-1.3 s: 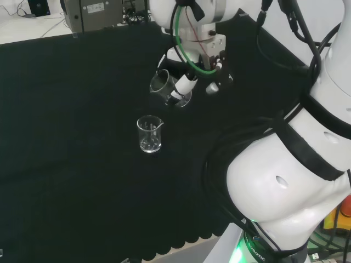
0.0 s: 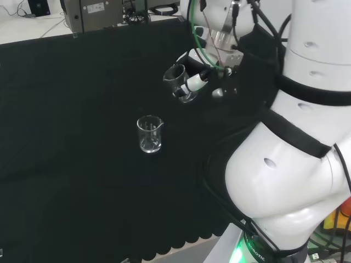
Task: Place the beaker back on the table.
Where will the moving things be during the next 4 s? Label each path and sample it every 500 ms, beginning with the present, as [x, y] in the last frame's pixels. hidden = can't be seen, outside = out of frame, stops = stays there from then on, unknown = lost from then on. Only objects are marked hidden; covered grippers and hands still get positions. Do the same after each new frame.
clear glass beaker: [180, 84] [166, 86] [159, 86] [155, 87] [155, 90] [156, 93] [158, 94] stops
robot's hand: [171, 85] [158, 86] [150, 86] [147, 86] [146, 88] [151, 96] [155, 94] [157, 89] [160, 70]

